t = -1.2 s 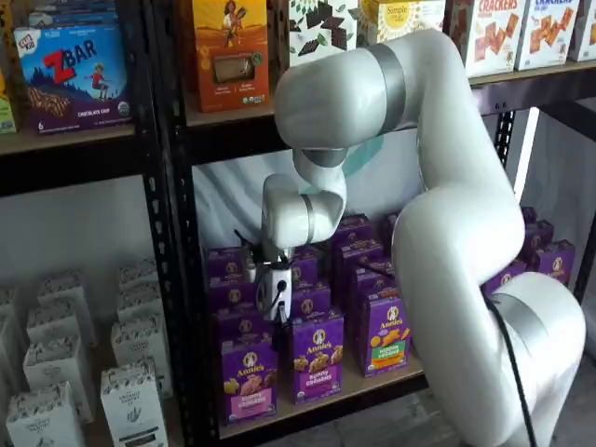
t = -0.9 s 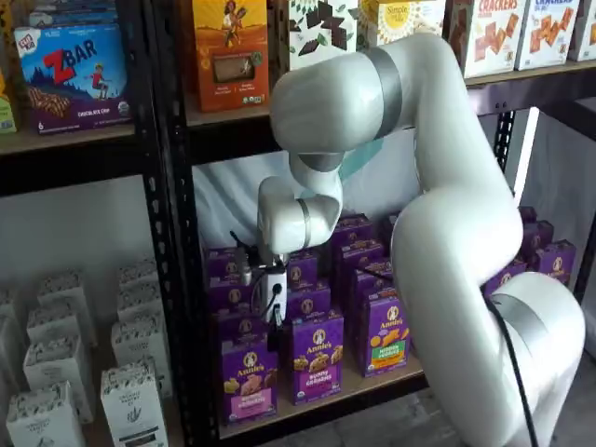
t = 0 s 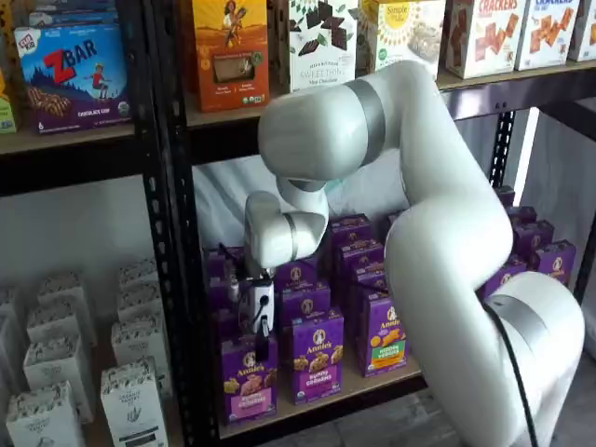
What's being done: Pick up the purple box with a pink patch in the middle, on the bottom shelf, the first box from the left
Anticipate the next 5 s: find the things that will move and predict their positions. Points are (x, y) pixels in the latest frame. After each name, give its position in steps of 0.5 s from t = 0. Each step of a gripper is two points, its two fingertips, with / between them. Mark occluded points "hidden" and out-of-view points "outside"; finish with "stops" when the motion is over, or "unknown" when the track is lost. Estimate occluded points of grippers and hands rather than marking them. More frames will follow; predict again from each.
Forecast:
purple box with pink patch: (250, 380) (250, 380) (250, 380) (250, 380) (250, 383) (250, 383) (250, 384) (250, 386) (253, 388) (263, 388) (275, 386)
robot gripper: (262, 361)/(256, 343) (260, 369)/(254, 350) (261, 376)/(255, 358) (258, 379)/(253, 361) (258, 379)/(254, 367) (258, 378)/(254, 368) (257, 378)/(253, 368) (256, 378)/(252, 367) (259, 376)/(256, 366) (269, 373)/(266, 363) (282, 368)/(278, 358)

